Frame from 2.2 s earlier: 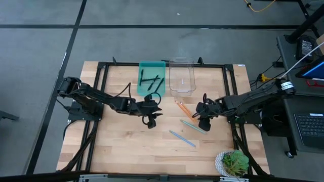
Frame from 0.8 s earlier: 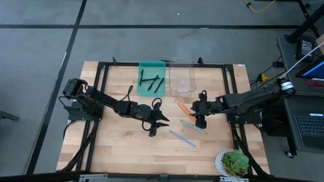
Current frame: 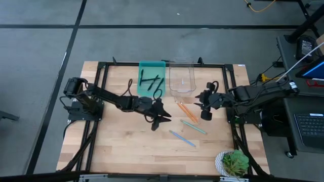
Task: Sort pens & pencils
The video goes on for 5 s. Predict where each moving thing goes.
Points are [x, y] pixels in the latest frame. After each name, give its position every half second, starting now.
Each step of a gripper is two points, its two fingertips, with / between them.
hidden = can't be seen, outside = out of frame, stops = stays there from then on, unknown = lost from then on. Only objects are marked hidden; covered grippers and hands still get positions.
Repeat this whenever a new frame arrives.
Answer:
robot's left gripper: [171, 117]/[171, 120] [177, 106]/[177, 113] [187, 116]/[186, 123] [181, 121]/[180, 127] [181, 133]/[179, 139] [174, 129]/[173, 135] [172, 129]/[171, 135] [172, 130]/[171, 134] [170, 134]/[170, 134] [172, 132]/[172, 132] [172, 129]/[172, 129]
robot's right gripper: [195, 104]/[196, 98] [197, 102]/[198, 97] [200, 100]/[202, 94] [208, 106]/[209, 100] stops

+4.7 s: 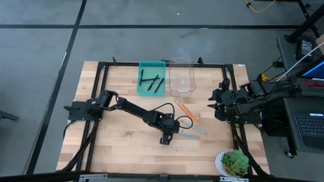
blue pencil: [185, 135] [183, 131] [184, 129] [184, 125] [185, 123] [185, 122] [186, 122] [186, 122] [188, 122] [203, 98] [218, 74]
robot's left gripper: [173, 132]/[173, 132] [172, 129]/[172, 129] [174, 126]/[174, 126] [174, 124]/[174, 124] [174, 120]/[174, 121] [175, 120]/[175, 120] [175, 120]/[175, 120] [175, 118]/[175, 121] [167, 104]/[168, 111] [162, 103]/[162, 109] [166, 111]/[167, 116]
robot's right gripper: [208, 106]/[209, 101] [208, 107]/[209, 101] [207, 113]/[207, 107] [202, 125]/[200, 116] [195, 128]/[194, 118] [192, 128]/[192, 118] [190, 126]/[190, 121] [191, 124]/[191, 124] [192, 123]/[192, 122] [202, 102]/[202, 101] [215, 78]/[215, 77]

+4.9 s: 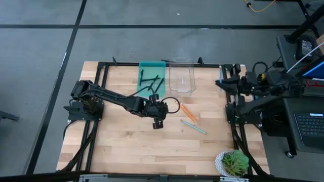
blue pencil: [221, 78] [209, 59] [181, 50] [183, 67] [182, 73] [175, 81] [171, 81] stops
robot's left gripper: [163, 109]/[164, 114] [169, 117]/[169, 123] [168, 123]/[168, 129] [165, 124]/[165, 129] [165, 121]/[166, 127] [165, 122]/[166, 127] [172, 123]/[172, 129] [180, 119]/[180, 124] [184, 121]/[183, 126] [183, 118]/[183, 123] [183, 118]/[182, 123]
robot's right gripper: [216, 83]/[216, 82] [204, 61]/[205, 61] [180, 56]/[180, 55] [181, 70]/[182, 69] [183, 76]/[185, 76] [179, 73]/[183, 71] [197, 72]/[199, 68] [219, 85]/[219, 80] [223, 88]/[223, 82] stops

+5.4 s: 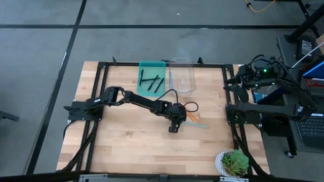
mint green pencil: [194, 124] [192, 124] [194, 124] [193, 124] [193, 122] [193, 121] [193, 121] [193, 120] [192, 115] [189, 94] [184, 69]
robot's left gripper: [180, 122]/[180, 122] [181, 122]/[181, 122] [182, 122]/[182, 122] [182, 121]/[182, 122] [182, 120]/[182, 120] [182, 119]/[182, 120] [182, 118]/[182, 118] [182, 118]/[182, 119] [174, 110]/[174, 115] [158, 108]/[158, 112] [151, 102]/[152, 106]
robot's right gripper: [223, 89]/[224, 83] [223, 89]/[224, 83] [217, 102]/[218, 97] [203, 113]/[203, 108] [199, 122]/[198, 117] [197, 126]/[196, 118] [196, 123]/[196, 120] [196, 123]/[196, 122] [195, 122]/[195, 122] [190, 96]/[190, 95] [184, 75]/[185, 75]

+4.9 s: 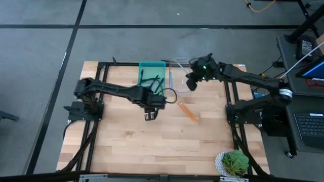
mint green pencil: [184, 69] [183, 71] [181, 77] [179, 82] stops
robot's left gripper: [152, 103]/[152, 107] [149, 99]/[150, 103] [149, 101]/[149, 105] [149, 101]/[150, 105] [149, 101]/[150, 105] [160, 103]/[160, 108] [171, 111]/[171, 115] [170, 114]/[170, 119] stops
robot's right gripper: [186, 76]/[186, 76] [181, 75]/[181, 75] [180, 78]/[180, 78] [179, 78]/[181, 78] [180, 72]/[184, 69] [196, 85]/[199, 80] [202, 99]/[205, 94] [195, 106]/[198, 101] [190, 111]/[193, 106] [189, 113]/[192, 108] [189, 115]/[192, 109]

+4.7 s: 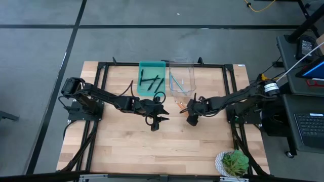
orange pencil: [185, 112] [185, 112] [177, 123] [177, 124] [177, 124] [177, 124] [177, 118] stops
robot's right gripper: [189, 114]/[192, 109] [190, 115]/[192, 111] [191, 114]/[191, 114] [193, 112]/[193, 112] [192, 115]/[193, 112] [191, 121]/[193, 115] [191, 120]/[193, 114] [190, 119]/[192, 113] [182, 114]/[184, 109] [178, 114]/[181, 109] [179, 113]/[180, 110]

